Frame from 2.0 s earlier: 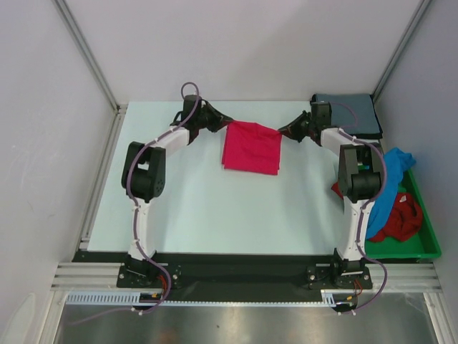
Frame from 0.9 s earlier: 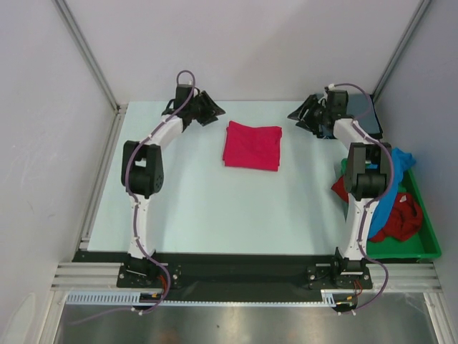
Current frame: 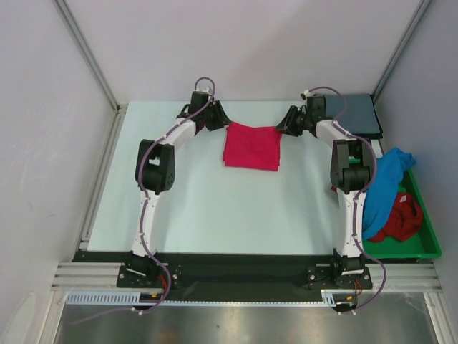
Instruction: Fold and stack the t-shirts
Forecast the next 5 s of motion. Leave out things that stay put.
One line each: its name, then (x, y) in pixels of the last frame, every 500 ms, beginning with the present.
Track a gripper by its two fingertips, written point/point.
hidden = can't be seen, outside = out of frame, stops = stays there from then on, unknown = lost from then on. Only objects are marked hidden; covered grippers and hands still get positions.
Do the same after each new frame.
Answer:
robot's left gripper: (224, 126)/(231, 123) (225, 126)/(232, 122) (229, 127)/(232, 126) (230, 125)/(230, 125) (219, 135)/(229, 131) (223, 151)/(231, 148) (228, 152)/(234, 149) (229, 154)/(235, 152) (230, 159)/(235, 157) (231, 159)/(231, 159) (231, 159)/(231, 159)
robot's right gripper: (276, 129)/(281, 132) (277, 128)/(280, 130) (277, 127)/(279, 128) (284, 123)/(284, 123) (284, 132)/(289, 136) (278, 139)/(281, 142) (277, 157)/(281, 160) (277, 161)/(281, 163) (277, 163)/(281, 165) (279, 162)/(284, 164) (280, 163)/(280, 163)

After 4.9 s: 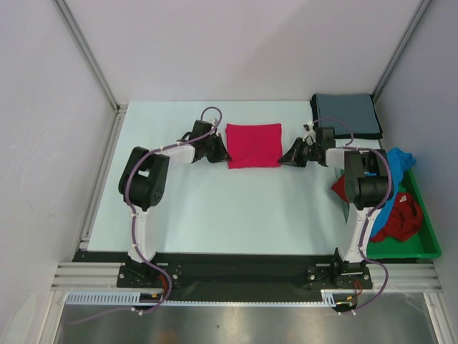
robot's left gripper: (231, 159)/(231, 159) (227, 160)/(229, 160) (238, 142)/(240, 141) (266, 164)/(266, 164) (255, 163)/(259, 162) (238, 173)/(246, 169) (261, 188)/(271, 177) (265, 183)/(268, 171) (269, 176)/(272, 164) (272, 170)/(273, 167) (262, 169)/(262, 169)
robot's right gripper: (279, 162)/(279, 162) (284, 168)/(286, 169) (277, 138)/(278, 138) (267, 136)/(267, 136) (276, 121)/(276, 122) (289, 122)/(297, 127) (291, 158)/(303, 164) (316, 135)/(331, 142) (319, 134)/(333, 142) (317, 135)/(333, 143) (309, 128)/(325, 138)

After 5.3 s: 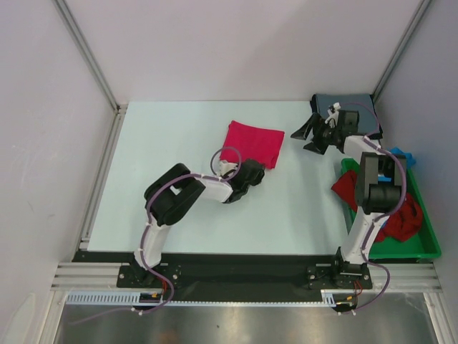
folded crimson t-shirt: (253, 145) (253, 144) (253, 143) (254, 144) (254, 145) (261, 151) (289, 152) (325, 131) (334, 122) (336, 116) (337, 112)
robot's left gripper: (264, 165)/(264, 165) (265, 159)/(265, 159) (266, 159)/(266, 159) (266, 157)/(266, 157) (266, 158)/(266, 158) (265, 174)/(268, 168) (223, 180)/(229, 178) (209, 189)/(218, 188) stops
robot's right gripper: (292, 136)/(304, 146) (279, 133)/(287, 145) (275, 138)/(282, 151) (271, 137)/(277, 149) (274, 141)/(276, 143) (279, 144)/(279, 144) (313, 144)/(313, 144) (340, 108)/(340, 108) (341, 101)/(341, 101) (346, 85)/(346, 85) (349, 87)/(349, 87)

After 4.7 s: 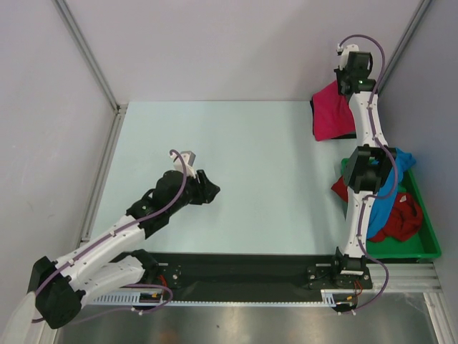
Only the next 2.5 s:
robot's left gripper: (208, 187)/(218, 187) (208, 186)/(218, 185) (207, 185)/(217, 185) (208, 186)/(218, 186) (209, 187)/(219, 186) (204, 207)/(214, 204)
robot's right gripper: (346, 88)/(346, 88) (352, 87)/(352, 87) (359, 87)/(359, 87) (363, 90)/(363, 90) (361, 83)/(385, 80) (285, 88)/(312, 84)

